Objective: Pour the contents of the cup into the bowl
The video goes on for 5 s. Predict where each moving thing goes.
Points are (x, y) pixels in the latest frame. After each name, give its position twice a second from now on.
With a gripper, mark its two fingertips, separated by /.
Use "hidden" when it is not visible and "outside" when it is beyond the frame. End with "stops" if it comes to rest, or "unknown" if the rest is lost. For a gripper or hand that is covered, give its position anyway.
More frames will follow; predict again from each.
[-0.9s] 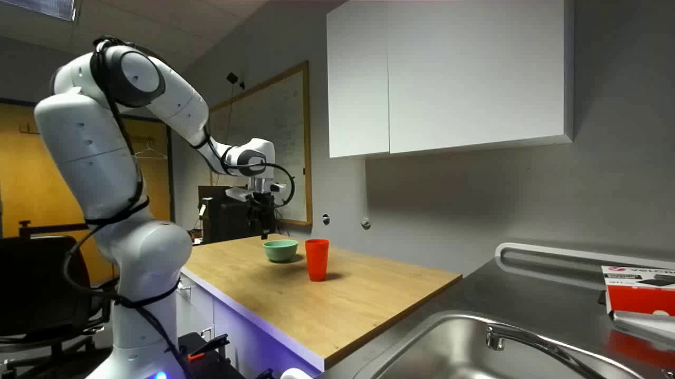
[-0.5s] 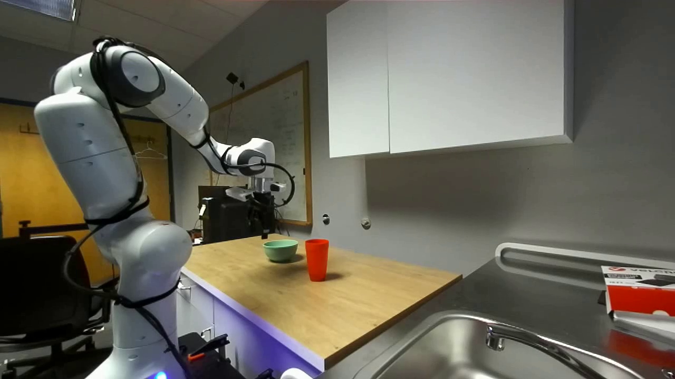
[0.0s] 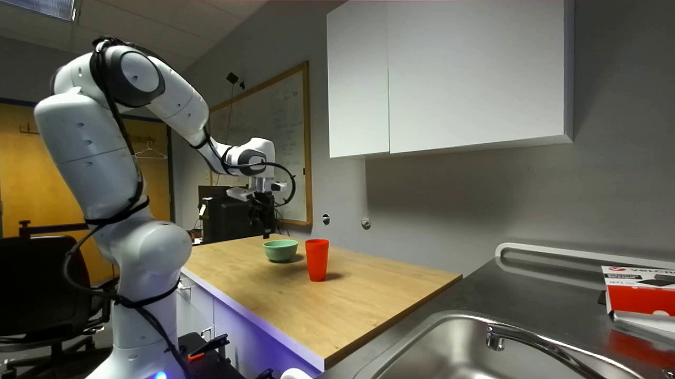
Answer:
red plastic cup: (316, 259) (316, 259) (316, 259) (316, 259) (316, 259) (316, 259) (314, 257) (310, 241) (297, 224) stops
gripper: (266, 237)/(254, 232) (282, 227)/(273, 222) (304, 219)/(299, 213) (313, 235)/(311, 227) (315, 252)/(314, 243) (316, 258)/(315, 253) (315, 255)/(315, 254) (312, 238)/(312, 238) (298, 217)/(298, 217) (298, 217)/(298, 217) (293, 216)/(293, 217)

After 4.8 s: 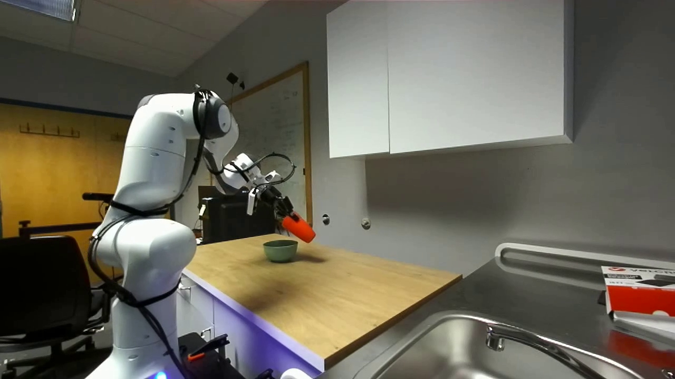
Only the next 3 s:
red plastic cup: (298, 227) (294, 221) (291, 217) (290, 217) (284, 216) stops
gripper: (297, 218)/(297, 218) (285, 212)/(285, 213) (285, 206)/(286, 206) (283, 207)/(283, 208) (275, 207)/(275, 208) stops

